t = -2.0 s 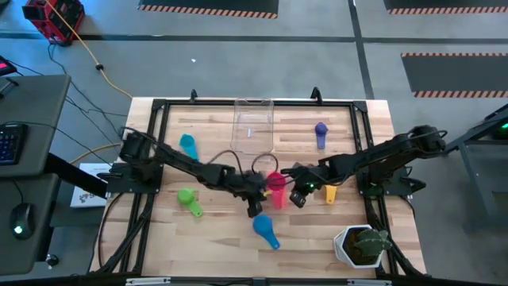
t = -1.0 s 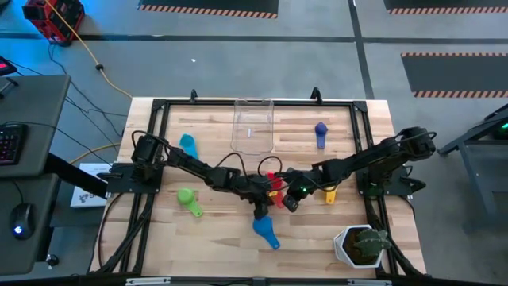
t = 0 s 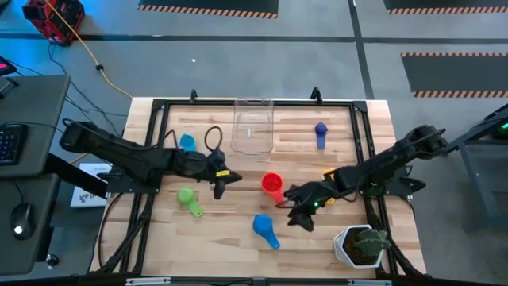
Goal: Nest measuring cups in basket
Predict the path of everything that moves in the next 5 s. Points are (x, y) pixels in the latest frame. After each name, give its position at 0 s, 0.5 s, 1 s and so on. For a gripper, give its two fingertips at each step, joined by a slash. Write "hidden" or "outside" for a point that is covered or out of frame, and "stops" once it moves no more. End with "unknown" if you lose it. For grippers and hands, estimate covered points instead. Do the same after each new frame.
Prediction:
blue measuring cup: (265, 230) (265, 230) (265, 230) (265, 230) (263, 227) (263, 222) (259, 222) (267, 210) (274, 195) (281, 182) (276, 179)
robot's left gripper: (241, 178)/(241, 178) (244, 174)/(244, 174) (245, 175)/(245, 175) (245, 175)/(245, 175) (245, 174)/(245, 174) (245, 174)/(245, 174) (245, 173)/(245, 173) (245, 172)/(245, 172) (246, 169)/(246, 169) (246, 167)/(246, 167) (246, 163)/(246, 163)
robot's right gripper: (288, 225)/(288, 218) (284, 243)/(277, 227) (275, 254)/(268, 239) (279, 250)/(275, 240) (275, 245)/(274, 240) (271, 240)/(271, 240) (266, 239)/(266, 239) (275, 220)/(275, 220) (295, 188)/(295, 188) (299, 175)/(299, 175) (293, 170)/(293, 170)

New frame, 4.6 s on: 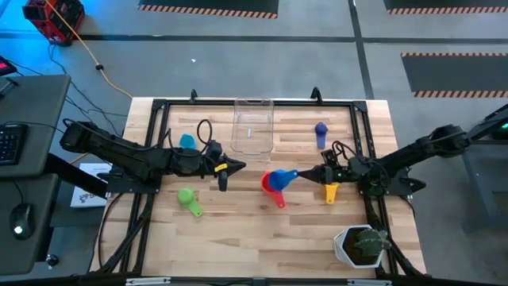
blue measuring cup: (282, 179) (275, 180) (268, 180) (269, 181) (271, 182) (272, 184) stops
robot's left gripper: (246, 165)/(246, 165) (246, 163)/(246, 163) (246, 164)/(246, 164) (246, 163)/(246, 163) (246, 161)/(246, 161) (246, 161)/(246, 161) (246, 161)/(246, 161) (246, 161)/(246, 161) (244, 172)/(244, 172) (253, 200)/(253, 200) (267, 199)/(267, 199)
robot's right gripper: (297, 174)/(297, 174) (289, 170)/(289, 170) (282, 175)/(282, 175) (282, 178)/(282, 178) (284, 190)/(285, 190) (286, 206)/(288, 204) (289, 176)/(289, 176) (285, 187)/(285, 187) (285, 195)/(285, 195) stops

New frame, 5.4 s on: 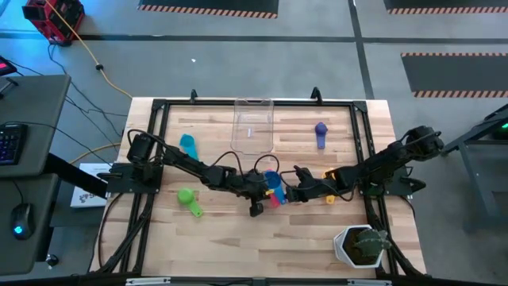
yellow measuring cup: (331, 184) (331, 184) (331, 184) (331, 184) (331, 184) (331, 184) (322, 183) (295, 182) (276, 185) stops
robot's left gripper: (270, 198)/(270, 198) (270, 199)/(270, 199) (271, 199)/(271, 199) (270, 201)/(270, 201) (266, 203)/(266, 203) (259, 202)/(259, 202) (257, 186)/(257, 186) (237, 162)/(237, 162) stops
robot's right gripper: (284, 196)/(284, 196) (290, 191)/(290, 191) (283, 198)/(283, 198) (283, 197)/(283, 197) (313, 184)/(313, 184) (321, 182)/(329, 179) (320, 185)/(326, 182) (286, 178)/(286, 178) (272, 186)/(272, 186) (273, 190)/(273, 190) (272, 196)/(273, 186)

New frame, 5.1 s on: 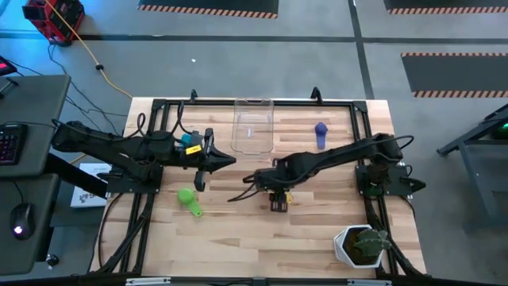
teal measuring cup: (189, 148) (189, 148) (189, 148) (189, 148) (189, 148) (191, 150) (200, 150) (208, 167) (217, 185) (220, 192) (217, 187)
robot's left gripper: (236, 160)/(236, 160) (237, 145)/(238, 146) (198, 133)/(207, 135) (182, 143)/(192, 140) (176, 146)/(185, 142) (183, 149)/(188, 146) (197, 142)/(198, 142) (213, 157)/(213, 157) (226, 179)/(226, 179) (225, 182)/(225, 183) (215, 177)/(215, 177)
robot's right gripper: (272, 197)/(273, 186) (306, 184)/(311, 177) (302, 185)/(307, 180) (300, 184)/(305, 179) (300, 181)/(305, 176) (299, 181)/(304, 176) (295, 180)/(300, 176) (292, 177)/(297, 172) stops

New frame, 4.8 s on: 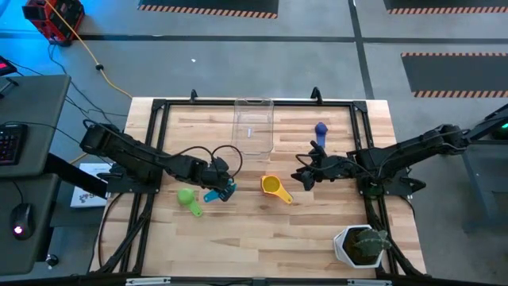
teal measuring cup: (221, 192) (210, 176) (202, 163) stops
green measuring cup: (189, 201) (189, 201) (189, 201) (189, 201) (189, 201) (189, 201) (189, 201) (186, 198) (192, 202) (240, 193) (262, 192)
robot's left gripper: (225, 182)/(225, 183) (208, 167)/(208, 167) (201, 155)/(203, 156) (201, 142)/(208, 145) (206, 201)/(212, 205) (197, 213)/(204, 221) (193, 211)/(200, 218) (193, 209)/(197, 213) (194, 212)/(194, 212) (229, 195)/(229, 195) (256, 194)/(256, 194)

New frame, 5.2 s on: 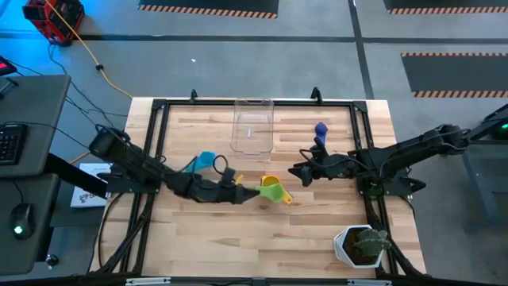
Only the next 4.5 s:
robot's left gripper: (260, 192)/(260, 192) (260, 187)/(260, 187) (258, 187)/(260, 187) (256, 193)/(259, 194) (250, 196)/(254, 198) (238, 184)/(239, 186) (248, 189)/(248, 189) (248, 192)/(248, 192) (255, 204)/(255, 204) (257, 206)/(257, 206)
robot's right gripper: (289, 170)/(293, 166) (289, 170)/(293, 167) (289, 170)/(294, 167) (289, 170)/(294, 166) (289, 169)/(294, 166) (282, 173)/(286, 170) (293, 187)/(297, 185) (290, 193)/(290, 193) (279, 203)/(279, 203) (264, 211)/(264, 211)

